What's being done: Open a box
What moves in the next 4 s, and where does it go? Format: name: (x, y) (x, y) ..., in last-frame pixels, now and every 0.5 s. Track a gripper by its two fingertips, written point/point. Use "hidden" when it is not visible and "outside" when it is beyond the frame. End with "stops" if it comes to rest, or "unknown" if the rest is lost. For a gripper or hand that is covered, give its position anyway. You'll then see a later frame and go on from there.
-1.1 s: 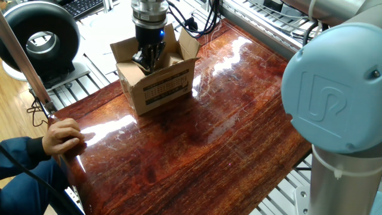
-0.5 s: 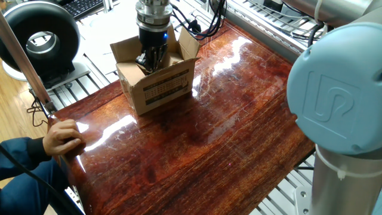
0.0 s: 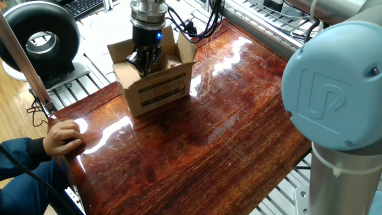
gripper: (142, 79)/(142, 78) (140, 78)/(140, 78) (133, 75)/(133, 75) (113, 75)/(113, 75) (108, 81)/(108, 81) (110, 85)/(110, 85) (114, 75)/(114, 75) (133, 57)/(134, 57) (162, 50)/(162, 50)

